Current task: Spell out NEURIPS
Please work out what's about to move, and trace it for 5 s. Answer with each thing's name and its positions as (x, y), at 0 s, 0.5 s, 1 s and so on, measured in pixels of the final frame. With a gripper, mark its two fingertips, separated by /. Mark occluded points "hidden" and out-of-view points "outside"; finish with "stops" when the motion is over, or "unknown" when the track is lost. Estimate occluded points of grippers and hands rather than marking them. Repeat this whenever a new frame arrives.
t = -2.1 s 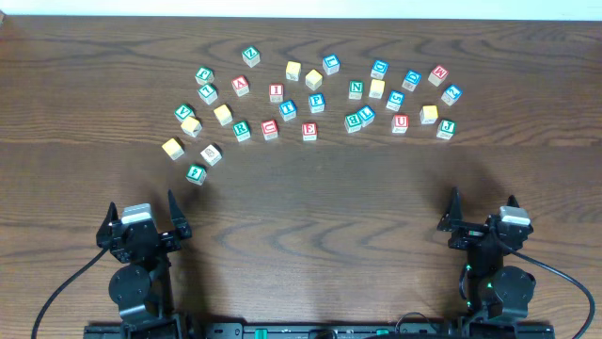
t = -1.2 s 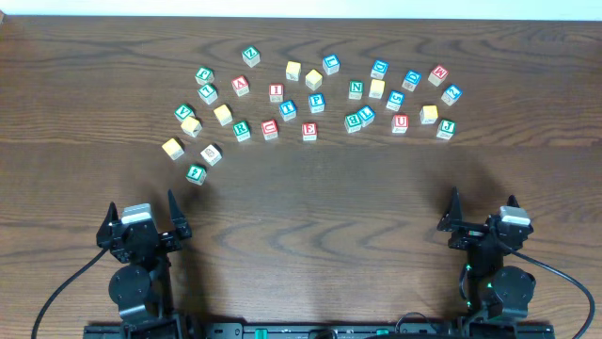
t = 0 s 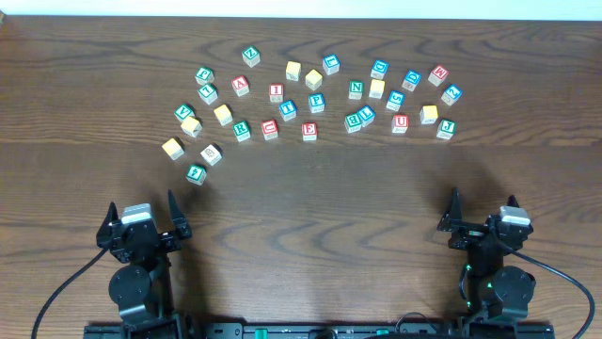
robot's left gripper: (116, 204)/(169, 193) (116, 204)/(169, 193) (116, 204)/(169, 193) (116, 204)/(169, 193) (114, 202)/(167, 191) (116, 201)/(169, 191) (100, 169)/(156, 160) (98, 153)/(155, 147) (99, 133)/(157, 129) (108, 123)/(161, 116) (112, 128)/(162, 117)
robot's right gripper: (456, 188)/(507, 195) (456, 188)/(507, 195) (456, 188)/(507, 195) (456, 188)/(508, 195) (460, 186)/(513, 194) (461, 185)/(514, 193) (466, 182)/(520, 190) (462, 155)/(518, 159) (447, 110)/(500, 108) (412, 84)/(456, 80) (391, 79)/(433, 70)

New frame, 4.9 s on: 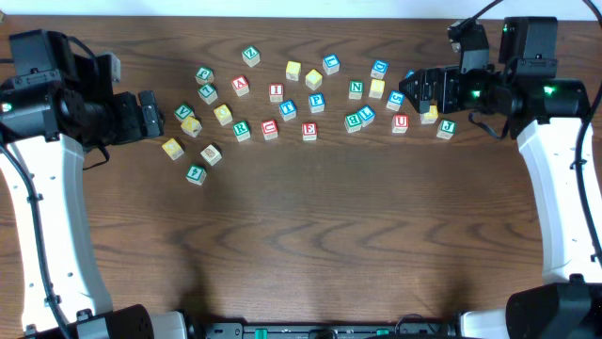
green N letter block: (356, 89) (356, 89) (356, 89) (356, 89) (356, 89) (356, 89) (354, 90) (353, 88) (341, 100) (309, 137) (290, 163)
robot's right gripper: (399, 82)/(440, 76) (343, 47)/(385, 39) (333, 57)/(362, 56) (337, 75)/(362, 74) (341, 73)/(364, 73) (341, 81)/(361, 81) (347, 83)/(359, 83) (350, 84)/(357, 84) (341, 77)/(349, 78) (300, 132)/(308, 130) (284, 156)/(292, 155)

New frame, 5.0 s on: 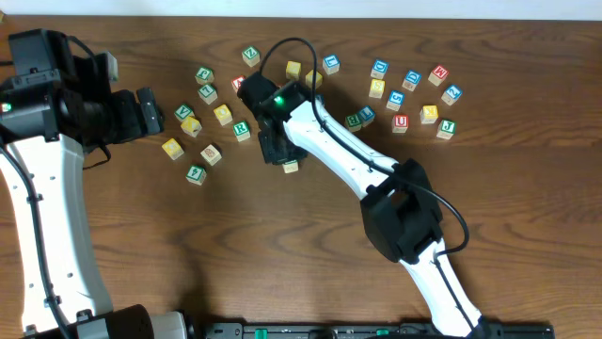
robot's right gripper: (284, 156)/(292, 155) (285, 155)/(292, 154) (282, 154)/(291, 154) (277, 156)/(296, 154) (276, 135)/(300, 131) (297, 127)/(319, 122) (298, 133)/(316, 130) (299, 139)/(312, 136) (295, 138)/(309, 135) (287, 127)/(304, 124) (270, 125)/(289, 120)

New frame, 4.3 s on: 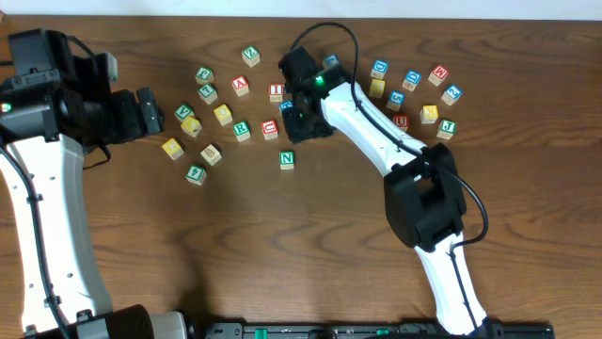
red E letter block: hidden hidden hidden (309, 130) (309, 130) (310, 132) (314, 137) (314, 151) (308, 156) (304, 159) (303, 161)
robot's right gripper: (293, 134)/(308, 131) (272, 125)/(290, 121) (271, 121)/(290, 116) (290, 121)/(309, 118) (299, 123)/(318, 120) (304, 129)/(317, 127) (313, 138)/(320, 137) (306, 149)/(314, 149) (305, 153)/(313, 153) (298, 158)/(308, 158) (296, 156)/(312, 155)

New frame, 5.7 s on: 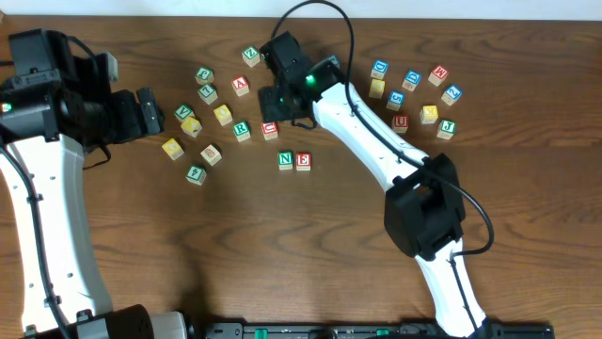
red U letter block: (269, 129) (269, 129) (269, 129) hidden hidden hidden hidden (321, 121) stops
robot's right gripper: (263, 110)/(286, 107) (249, 104)/(272, 99) (243, 118)/(265, 114) (251, 126)/(270, 120) (258, 131)/(274, 126) (272, 132)/(288, 126) (290, 132)/(306, 128) (317, 129)/(336, 123) (314, 108)/(333, 111) (313, 105)/(331, 111) (312, 110)/(329, 116)

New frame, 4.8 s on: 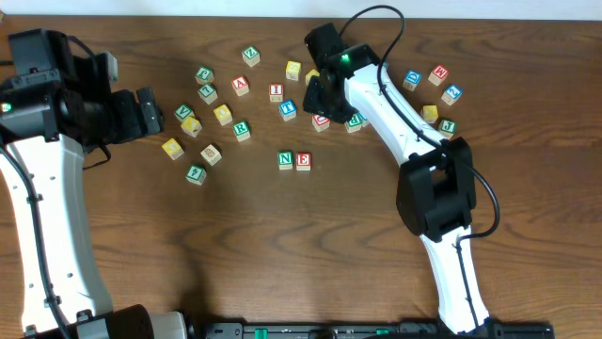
red U letter block: (321, 121) (321, 121) (321, 121) hidden hidden hidden hidden hidden hidden (331, 140) (331, 140)
robot's right gripper: (312, 109)/(329, 116) (313, 111)/(330, 118) (312, 117)/(328, 125) (314, 120)/(326, 125) (319, 135)/(330, 136) (326, 151)/(338, 150) (326, 169)/(339, 167) (322, 174)/(337, 171) (331, 151)/(346, 149) (321, 136)/(343, 133) (322, 136)/(343, 132)

